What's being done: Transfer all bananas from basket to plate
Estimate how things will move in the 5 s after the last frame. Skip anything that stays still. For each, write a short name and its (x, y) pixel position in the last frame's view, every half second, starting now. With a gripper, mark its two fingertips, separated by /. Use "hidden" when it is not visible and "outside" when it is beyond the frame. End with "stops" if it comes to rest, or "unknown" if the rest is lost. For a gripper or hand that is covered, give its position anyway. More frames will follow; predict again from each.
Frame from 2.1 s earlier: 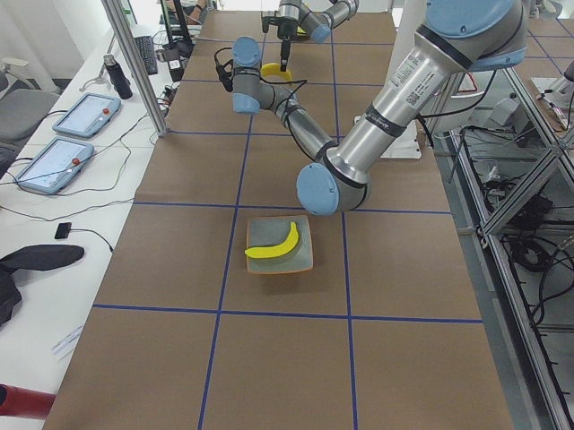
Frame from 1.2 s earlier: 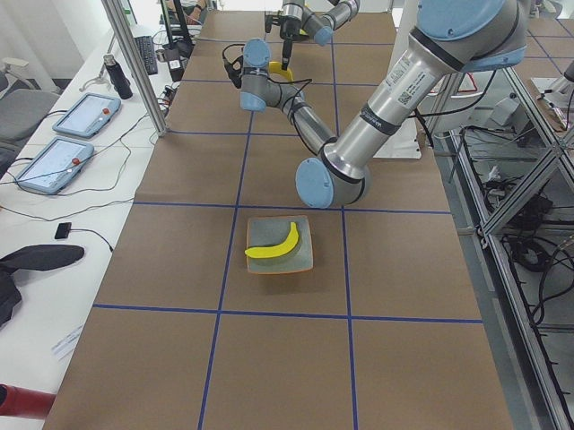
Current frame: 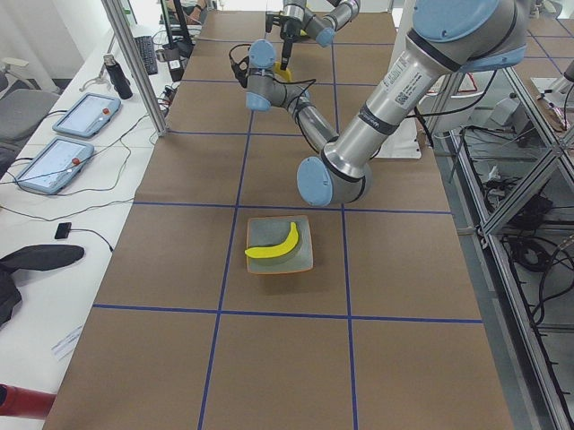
thick yellow banana: (276, 69) (278, 68) (279, 67) (279, 71) (273, 92) (268, 142) (263, 198) (263, 224) (266, 232) (273, 238) (280, 244)
robot's left gripper: (266, 80)/(256, 60) (265, 77)/(257, 62) (265, 75)/(259, 64) (264, 75)/(260, 66) (257, 96)/(253, 86) (247, 150)/(242, 141) (255, 206)/(250, 197) (256, 229)/(251, 219) (259, 240)/(253, 231) (268, 247)/(262, 239) (277, 256)/(270, 249)
robot's right gripper: (283, 70)/(282, 73) (285, 71)/(284, 74) (286, 71)/(285, 74) (288, 62)/(286, 71) (286, 58)/(284, 67) (279, 54)/(279, 60) (275, 55)/(277, 58) stops

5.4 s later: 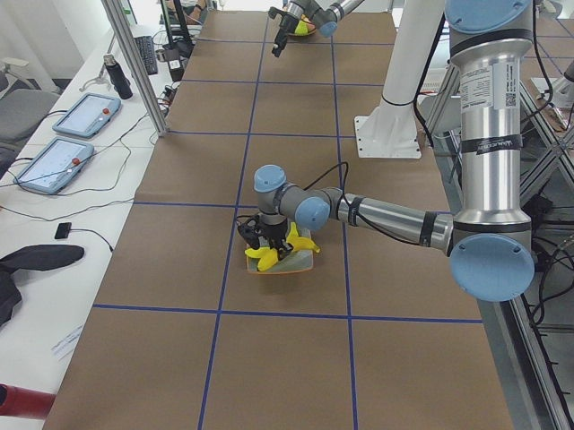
robot's left gripper: (280, 259)/(274, 251) (286, 263)/(275, 252) (288, 260)/(272, 242) (281, 229)/(268, 210) (272, 210)/(260, 190) (269, 203)/(257, 183) (265, 197)/(254, 177) stops
robot's right gripper: (273, 54)/(276, 57) (273, 53)/(276, 56) (273, 54)/(276, 57) (273, 51)/(276, 53) (274, 40)/(277, 39) (274, 27)/(274, 24) (281, 16)/(279, 11) (292, 8)/(288, 1) (302, 9)/(295, 3) (303, 7)/(294, 2) (303, 4)/outside

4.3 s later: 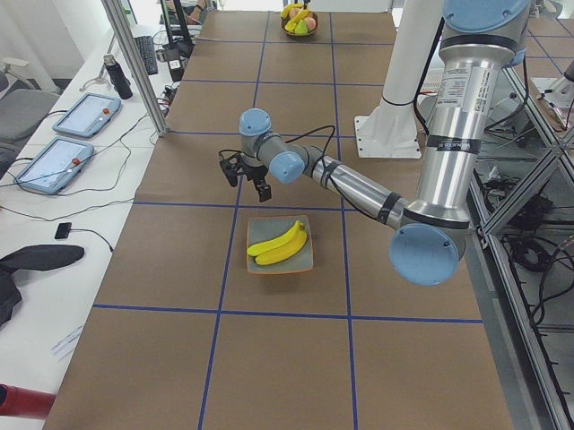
straighter yellow banana: (300, 14) (300, 14) (300, 14) (300, 14) (299, 15) (298, 15) (297, 15) (286, 7) (276, 6) (269, 11) (261, 17)
robot's left gripper: (262, 200)/(251, 181) (261, 199)/(250, 179) (262, 196)/(250, 177) (262, 194)/(250, 174) (262, 192)/(250, 173) (262, 190)/(249, 171) (262, 189)/(249, 170) (261, 185)/(249, 166) (259, 182)/(247, 162) (252, 171)/(241, 150) (247, 150)/(235, 130)
robot's right gripper: (304, 9)/(296, 4) (302, 4)/outside (304, 5)/(294, 1) (307, 9)/(297, 6) (310, 11)/(300, 9) (310, 12)/(301, 9) (308, 12)/(303, 11) (298, 1)/outside outside (279, 1)/(276, 1) (271, 11)/(269, 12)

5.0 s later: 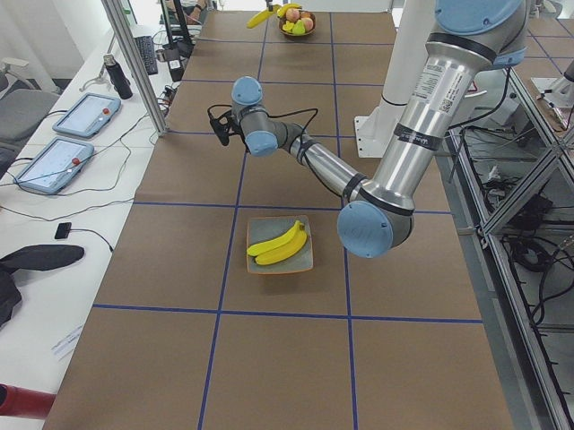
straighter yellow banana: (261, 17) (259, 29) (262, 43) (267, 57) (274, 70) (278, 76) (280, 77) (281, 80) (282, 82) stops
robot's left gripper: (247, 150)/(235, 130) (247, 137)/(233, 117) (250, 129)/(235, 110) (253, 127)/(238, 108) (255, 117)/(239, 99) (258, 106)/(243, 88) (265, 100)/(251, 81) (272, 100)/(259, 80) (272, 101)/(260, 81) stops
robot's right gripper: (271, 11)/(269, 12) (265, 25)/(264, 26) (265, 42)/(263, 42) (270, 61)/(269, 60) (275, 69)/(275, 70) (280, 74)/(279, 76) (281, 76)/(280, 78) (285, 79)/(282, 81) (285, 82)/(282, 83) (286, 87)/(283, 86) (288, 87)/(284, 87)

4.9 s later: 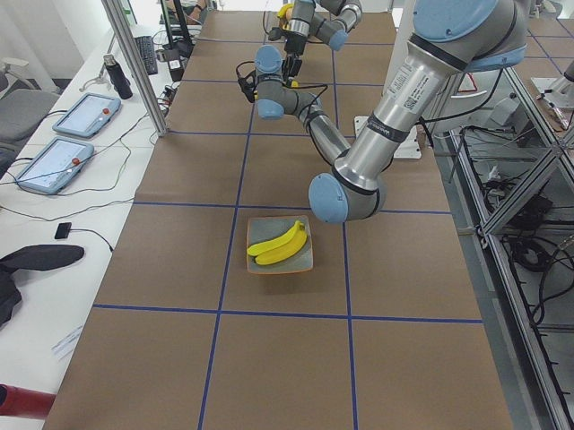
straighter yellow banana: (282, 85) (284, 85) (286, 84) (287, 84) (286, 82) (282, 101) (277, 137) (272, 173) (269, 197) (269, 207) (271, 213)
robot's left gripper: (274, 101)/(264, 81) (276, 101)/(266, 81) (278, 100)/(268, 79) (278, 99)/(268, 79) (276, 94)/(271, 84) (278, 102)/(274, 92) (274, 141)/(271, 131) (265, 183)/(261, 173) (259, 212)/(255, 201) (259, 222)/(255, 211) (263, 229)/(259, 218)
robot's right gripper: (288, 87)/(284, 87) (290, 87)/(285, 87) (292, 85)/(288, 85) (293, 83)/(288, 84) (295, 82)/(287, 83) (297, 76)/(286, 78) (293, 76)/(284, 77) (290, 77)/(282, 76) stops

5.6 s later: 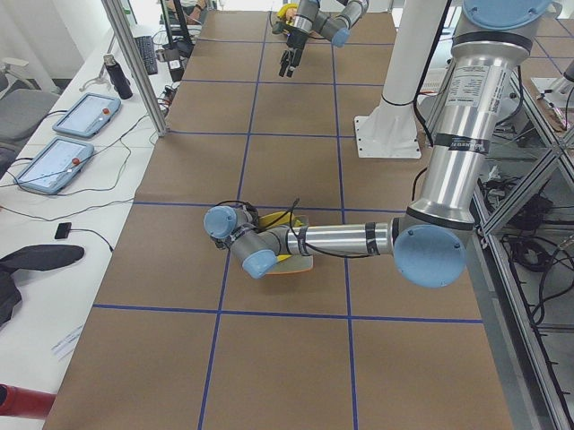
straighter yellow banana: (274, 219) (281, 227) (280, 231) (278, 234) hidden hidden hidden hidden (278, 234) stops
robot's left gripper: (265, 232)/(261, 219) (268, 238)/(260, 214) (258, 234)/(250, 207) (240, 225)/(233, 195) (217, 234)/(212, 204) (201, 244)/(202, 212) (200, 249)/(207, 219) (202, 253)/(211, 224) stops
robot's right gripper: (288, 76)/(281, 76) (288, 76)/(281, 75) (279, 68)/(276, 68) (272, 55)/(272, 52) (271, 49)/(272, 44) (270, 41)/(270, 35) (271, 25)/(270, 18) (280, 11)/(277, 4) (289, 4)/outside (291, 0)/outside (295, 2)/outside

